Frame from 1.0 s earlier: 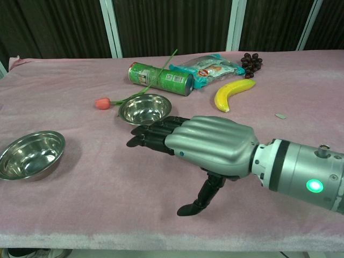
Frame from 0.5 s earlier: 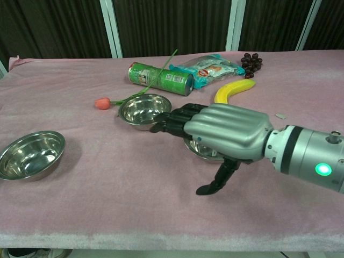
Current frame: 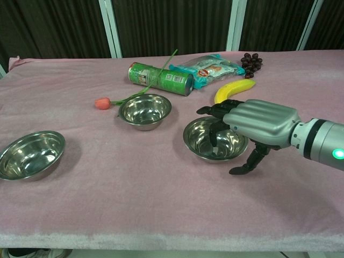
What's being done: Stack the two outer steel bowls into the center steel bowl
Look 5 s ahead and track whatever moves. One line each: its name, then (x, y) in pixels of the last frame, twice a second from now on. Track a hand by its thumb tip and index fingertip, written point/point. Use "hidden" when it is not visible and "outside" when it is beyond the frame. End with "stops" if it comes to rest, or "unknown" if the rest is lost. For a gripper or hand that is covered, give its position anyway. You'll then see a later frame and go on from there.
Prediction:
steel bowl: (216, 140) (215, 132) (224, 111) (172, 75) (141, 101) (143, 110) stops
steel bowl: (31, 156) (31, 156) (31, 156) (31, 156) (31, 156) (31, 156) (31, 156) (31, 156) (31, 156) (39, 152) (58, 108)
right robot hand: (230, 172)/(214, 146) (217, 148)/(219, 142) (207, 111)/(211, 106) (150, 74)/(154, 68) (118, 99)/(121, 94) (136, 109)/(130, 92) (182, 113)/(154, 62) (307, 73)/(305, 51) outside outside outside
left robot hand: outside outside outside outside outside outside outside (0, 175)/(9, 125) (4, 185)/(24, 158) (22, 170)/(24, 164) (37, 111)/(37, 106)

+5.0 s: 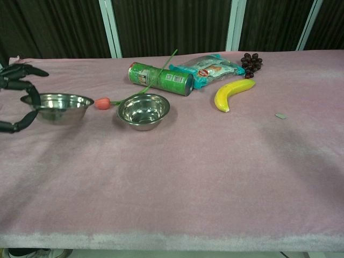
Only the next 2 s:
steel bowl: (58, 108) (113, 89) (139, 106) (142, 109) (143, 111)
left robot hand: (37, 111)/(37, 106) (96, 89)/(97, 83) (123, 106)/(126, 101) outside outside

